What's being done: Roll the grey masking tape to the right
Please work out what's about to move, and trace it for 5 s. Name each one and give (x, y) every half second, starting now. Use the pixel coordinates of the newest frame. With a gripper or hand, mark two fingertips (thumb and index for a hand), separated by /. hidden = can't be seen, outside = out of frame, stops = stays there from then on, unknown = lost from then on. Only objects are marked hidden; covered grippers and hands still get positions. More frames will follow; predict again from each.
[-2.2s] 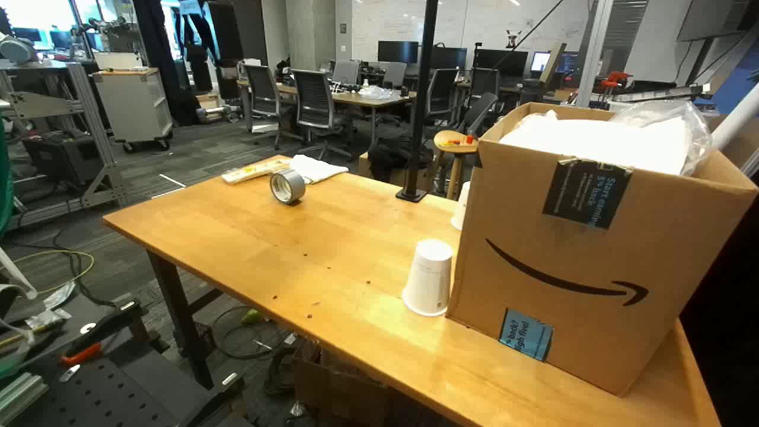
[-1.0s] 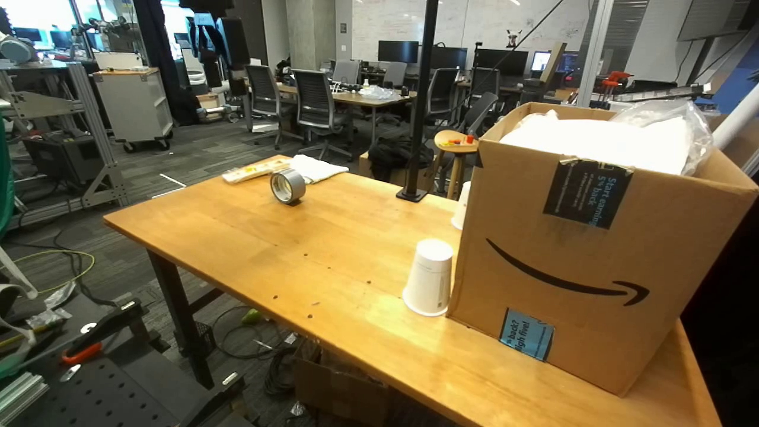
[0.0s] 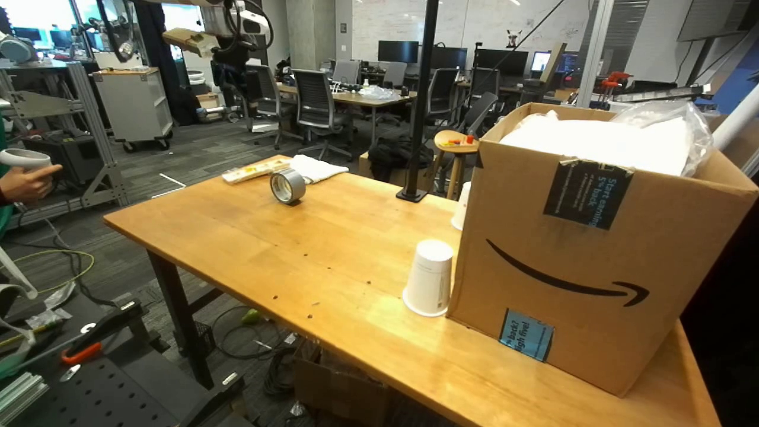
operator's hand: (20, 167)/(62, 166) (22, 187)/(62, 187) (22, 202)/(60, 204) (21, 211)/(57, 216) (20, 219)/(54, 227) (16, 223)/(49, 231) (9, 220)/(41, 226) (2, 217)/(34, 221) (2, 210)/(33, 214) stops
gripper: (253, 116)/(232, 106) (263, 127)/(239, 118) (264, 148)/(240, 138) (263, 164)/(239, 153) (268, 172)/(244, 161) (279, 175)/(255, 164) (284, 180)/(261, 168) (284, 180)/(260, 168) (293, 165)/(268, 154) (291, 161)/(264, 152) (272, 165)/(245, 155)

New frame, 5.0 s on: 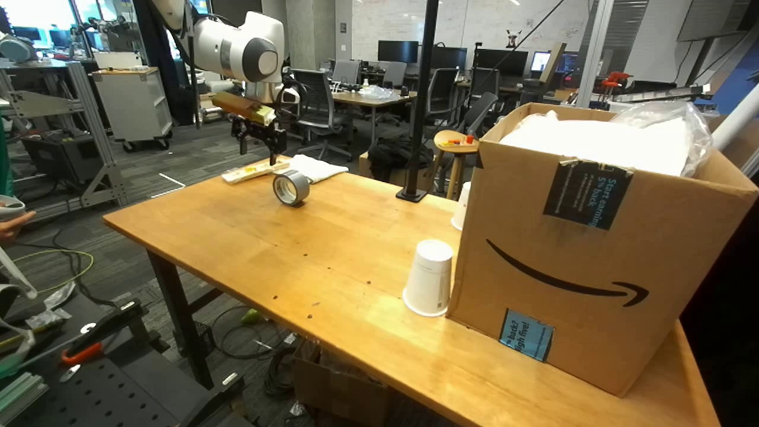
operator's hand: (4, 206)/(36, 212) (15, 214)/(53, 218) (20, 222)/(59, 226) (19, 218)/(58, 221) (15, 210)/(56, 211) (9, 211)/(45, 216) (10, 214)/(44, 220) (12, 216)/(49, 221) (19, 219)/(58, 223) (19, 225)/(58, 231) (14, 225)/(51, 231)
gripper: (272, 165)/(245, 155) (262, 171)/(235, 161) (274, 171)/(249, 161) (281, 177)/(258, 167) (307, 170)/(284, 162) (317, 156)/(293, 149) (291, 162)/(267, 155) (280, 169)/(256, 161) (273, 173)/(249, 165) (276, 177)/(253, 169) (285, 180)/(262, 171)

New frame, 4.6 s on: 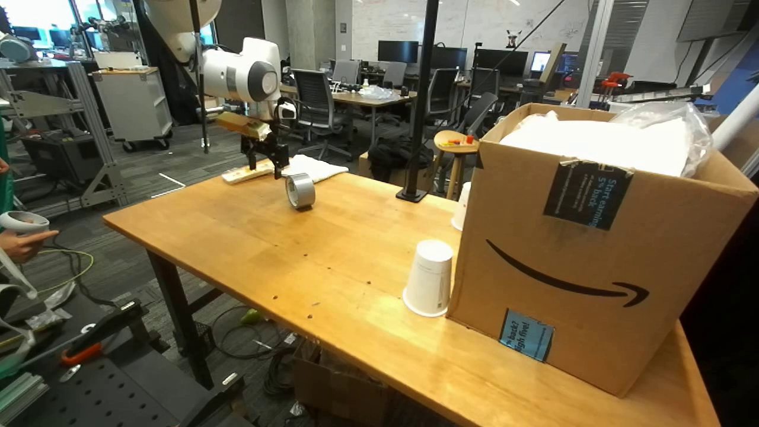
operator's hand: (19, 227)/(58, 232) (13, 225)/(49, 230) (7, 223)/(39, 229) (4, 220)/(32, 226) (2, 217)/(27, 223) (9, 218)/(36, 223) (26, 223)/(62, 227) (37, 227)/(77, 231) (33, 230)/(72, 235) (20, 232)/(57, 238) (7, 232)/(39, 240)
gripper: (278, 178)/(254, 170) (287, 180)/(264, 171) (288, 180)/(266, 171) (288, 178)/(266, 168) (269, 178)/(247, 167) (266, 181)/(244, 170) (267, 175)/(245, 165) (279, 174)/(256, 164) (290, 176)/(267, 166) (293, 178)/(271, 168) (292, 182)/(270, 172)

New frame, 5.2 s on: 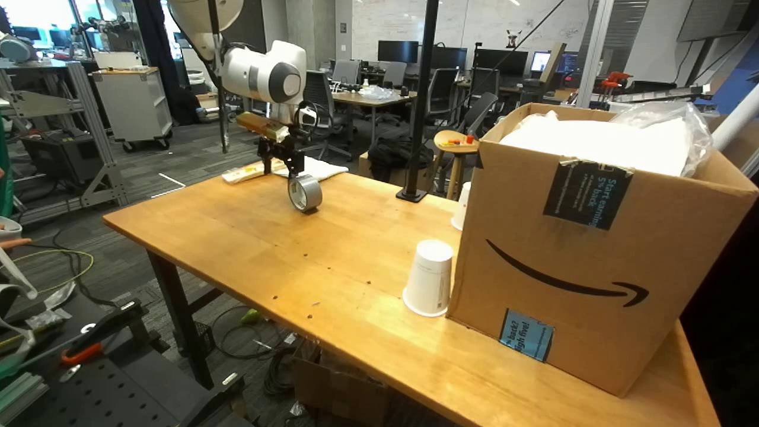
grey tape roll: (305, 193) (314, 196) (323, 200) (337, 205) (357, 212) (368, 215) (386, 222) (395, 225) (401, 227) (408, 229) (401, 228)
operator's hand: (2, 232)/(32, 241) (4, 236)/(34, 244) (6, 240)/(36, 248) (6, 243)/(36, 251) (1, 246)/(27, 255) (2, 249)/(26, 259) (3, 255)/(31, 268) (5, 268)/(33, 280) (6, 281)/(34, 292) (7, 294)/(34, 304) outside
gripper: (291, 184)/(269, 174) (289, 188)/(266, 177) (300, 189)/(278, 179) (319, 189)/(297, 180) (317, 193)/(295, 183) (318, 196)/(296, 186) (326, 195)/(305, 184) (341, 199)/(320, 188) (361, 205)/(339, 192) (376, 212)/(352, 198) (382, 214)/(356, 200)

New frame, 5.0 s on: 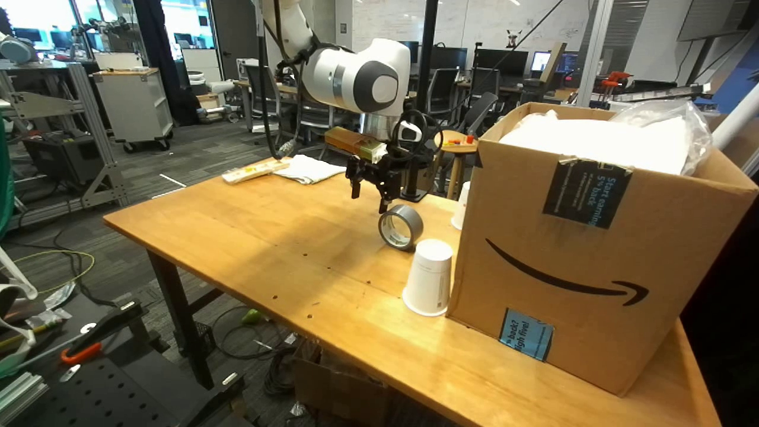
grey tape roll: (401, 228) (404, 228) (412, 231) (419, 232) (419, 232) (404, 230) (401, 228) (407, 230) (412, 231) stops
operator's hand: outside outside outside outside (6, 270)/(34, 276) outside outside (6, 292)/(32, 302) outside outside outside
gripper: (382, 214)/(356, 200) (385, 214)/(358, 201) (393, 218)/(365, 204) (398, 222)/(371, 207) (410, 211)/(381, 198) (405, 195)/(374, 185) (369, 202)/(340, 192) (362, 215)/(334, 203) (370, 221)/(341, 209) (387, 220)/(358, 208) (398, 221)/(369, 209)

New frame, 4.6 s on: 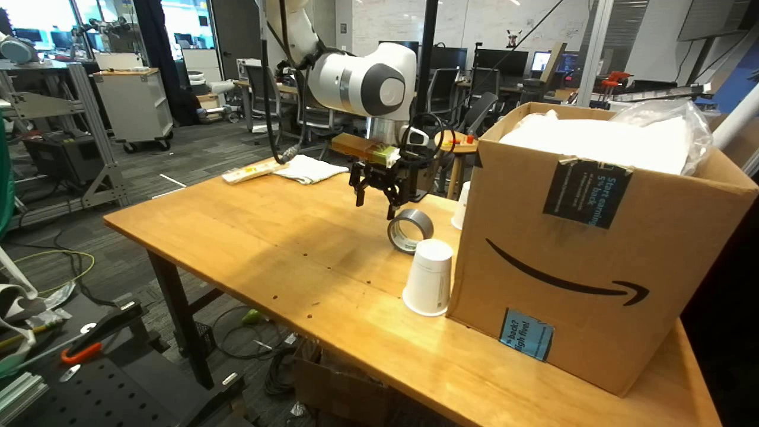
grey tape roll: (410, 231) (415, 233) (419, 234) (424, 236) (430, 238) (431, 238) (421, 235) (431, 239) (440, 242) (436, 239) (432, 237)
gripper: (390, 220)/(360, 208) (398, 221)/(369, 209) (394, 224)/(365, 212) (408, 225)/(377, 213) (417, 213)/(385, 203) (399, 214)/(368, 204) (402, 221)/(371, 210) (419, 221)/(387, 211) (433, 221)/(400, 212) (414, 208)/(382, 201) (405, 220)/(373, 212)

